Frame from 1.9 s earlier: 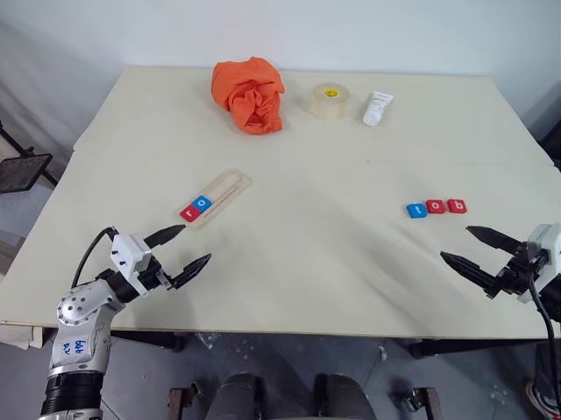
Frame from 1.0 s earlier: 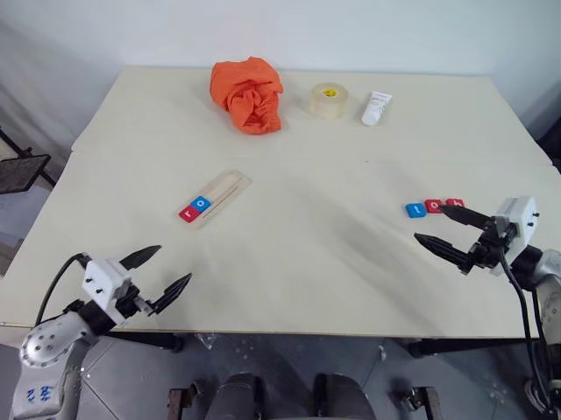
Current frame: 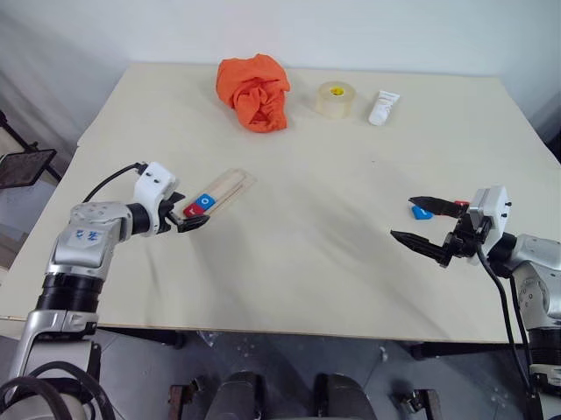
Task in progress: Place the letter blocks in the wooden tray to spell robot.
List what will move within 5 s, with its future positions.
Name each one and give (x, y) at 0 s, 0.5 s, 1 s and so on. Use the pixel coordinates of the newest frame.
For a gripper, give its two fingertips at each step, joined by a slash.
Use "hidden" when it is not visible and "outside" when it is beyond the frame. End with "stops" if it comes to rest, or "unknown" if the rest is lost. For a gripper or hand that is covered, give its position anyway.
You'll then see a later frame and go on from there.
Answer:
wooden tray: (216, 198) (220, 198) (221, 196) (221, 194) (221, 194) (221, 192) (219, 192) (219, 192) (220, 192) (242, 211) (295, 254)
red letter r block: (194, 211) (197, 208) (199, 207) (202, 208) (202, 208) (202, 206) (198, 204) (197, 204) (198, 203) (216, 220) (262, 259)
blue letter o block: (205, 201) (207, 200) (209, 199) (210, 199) (210, 199) (210, 198) (207, 197) (206, 197) (207, 197) (228, 215) (280, 255)
left gripper: (186, 196)/(210, 217) (193, 196)/(216, 216) (197, 196)/(219, 217) (198, 197)/(221, 217) (198, 200)/(224, 219) (198, 199)/(224, 217) (194, 198)/(221, 215) (192, 197)/(217, 214) (193, 196)/(215, 214) (214, 211)/(233, 233) (266, 246)/(278, 276)
right gripper: (390, 232)/(408, 199) (389, 234)/(408, 201) (389, 232)/(408, 200) (389, 230)/(407, 197) (387, 229)/(404, 196) (386, 229)/(403, 195) (386, 228)/(404, 195) (385, 227)/(404, 195) (384, 227)/(402, 194) (388, 235)/(405, 203) (400, 256)/(414, 223)

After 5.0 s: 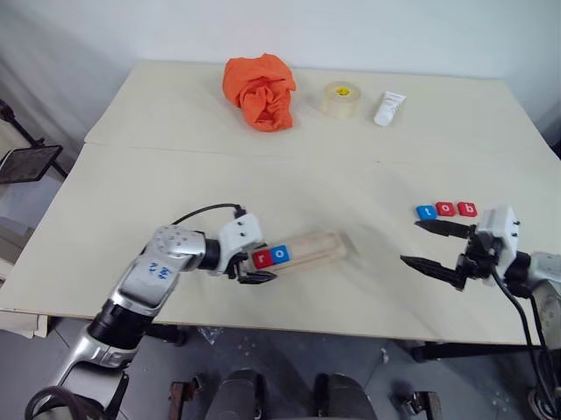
wooden tray: (295, 254) (323, 260) (351, 262) (358, 262) (354, 263) (353, 263) (352, 262) (352, 262) (350, 262) stops
red letter r block: (262, 259) (288, 259) (313, 257) (321, 256) (319, 256) (318, 256) (317, 256) (316, 256) (314, 255) stops
blue letter o block: (280, 255) (306, 257) (331, 258) (339, 257) (338, 258) (335, 258) (334, 258) stops
left gripper: (266, 246)/(278, 276) (293, 247)/(300, 278) (319, 246)/(323, 277) (327, 245)/(330, 276) (311, 226)/(318, 264) (282, 226)/(290, 269) (272, 239)/(275, 283) (273, 241)/(273, 284) (280, 234)/(281, 279) (277, 233)/(281, 279) (274, 232)/(280, 278)
right gripper: (400, 256)/(414, 223) (414, 273)/(428, 238) (425, 289)/(440, 253) (422, 293)/(439, 257) (428, 279)/(453, 250) (447, 255)/(482, 239) (468, 245)/(507, 234) (471, 242)/(510, 231) (467, 214)/(505, 207) (460, 209)/(497, 204) (453, 203)/(489, 202)

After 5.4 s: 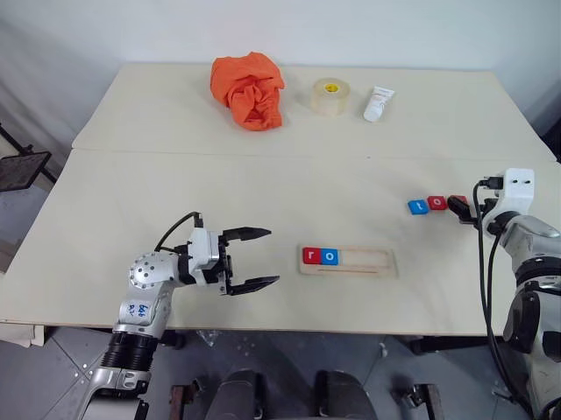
red letter b block: (458, 202) (462, 202) (457, 223) (445, 246) (433, 261) (433, 260) (434, 261) (405, 258) (368, 253) (352, 255) (354, 256)
right gripper: (448, 199)/(482, 199) (453, 201)/(476, 202) (448, 223)/(466, 223) (431, 246)/(459, 249) (412, 260)/(456, 266) (417, 275)/(446, 254) (427, 279)/(435, 247) (400, 272)/(404, 245) (364, 263)/(367, 243) (349, 264)/(351, 245) (352, 265)/(354, 246)

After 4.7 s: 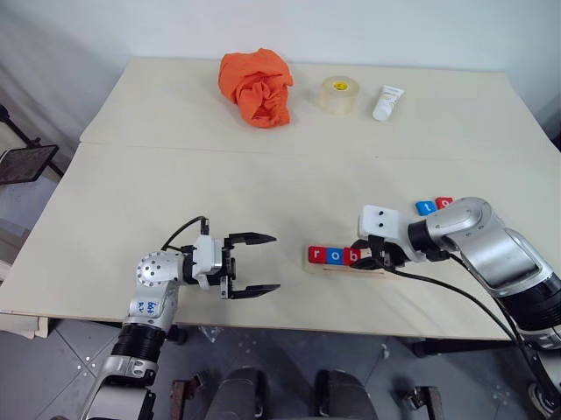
left gripper: (277, 239)/(280, 285) (276, 237)/(280, 283) (276, 236)/(282, 282) (278, 234)/(283, 280) (279, 230)/(284, 275) (277, 232)/(281, 276) (276, 232)/(281, 276) (278, 230)/(284, 274) (273, 236)/(281, 280) stops
right gripper: (349, 265)/(352, 246) (354, 265)/(356, 246) (357, 273)/(359, 241) (383, 271)/(392, 237) (460, 253)/(491, 232) (468, 244)/(501, 225) (468, 242)/(501, 224) (443, 208)/(476, 197) (431, 197)/(466, 190) (428, 201)/(458, 194) (430, 206)/(450, 202)

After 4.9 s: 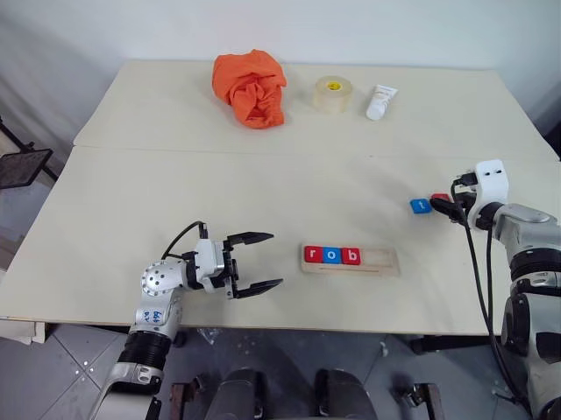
red letter o block: (440, 200) (439, 223) (438, 245) (440, 260) (440, 260) (439, 260) (439, 259) (400, 252) (382, 253) (375, 258) (373, 258)
right gripper: (430, 201)/(451, 198) (429, 223)/(449, 221) (428, 245)/(448, 245) (419, 261)/(457, 265) (424, 264)/(448, 259) (428, 267)/(439, 253) (432, 268)/(436, 249) (393, 260)/(398, 241) (376, 262)/(379, 243) (369, 275)/(370, 242) (381, 269)/(383, 247)

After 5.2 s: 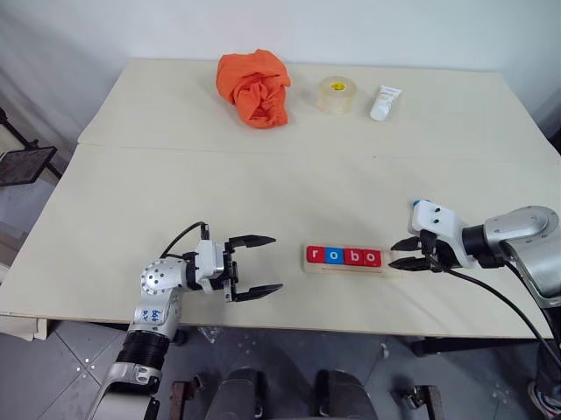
red letter b block: (353, 256) (352, 256) (349, 256) (346, 255) (346, 255) (344, 255) stops
red letter o block: (372, 258) (370, 258) (367, 257) (364, 256) (364, 256) (361, 255) stops
blue letter t block: (423, 207) (425, 207) (428, 208) (424, 208) (424, 208) (421, 206) (422, 209) (428, 226) (431, 243) (427, 256) (423, 255)
left gripper: (276, 240)/(283, 285) (275, 240)/(282, 285) (273, 240)/(280, 284) (274, 239)/(279, 283) (273, 237)/(277, 282) (266, 238)/(269, 283) (260, 243)/(264, 288) (262, 240)/(266, 285) (263, 238)/(268, 282) (266, 237)/(269, 282) (261, 242)/(264, 287)
right gripper: (387, 265)/(390, 249) (386, 261)/(386, 255) (382, 261)/(383, 257) (407, 263)/(419, 242) (444, 247)/(473, 224) (434, 224)/(465, 210) (407, 211)/(438, 202) (416, 227)/(441, 223) (419, 243)/(444, 245) (402, 257)/(451, 265) (424, 281)/(443, 247)

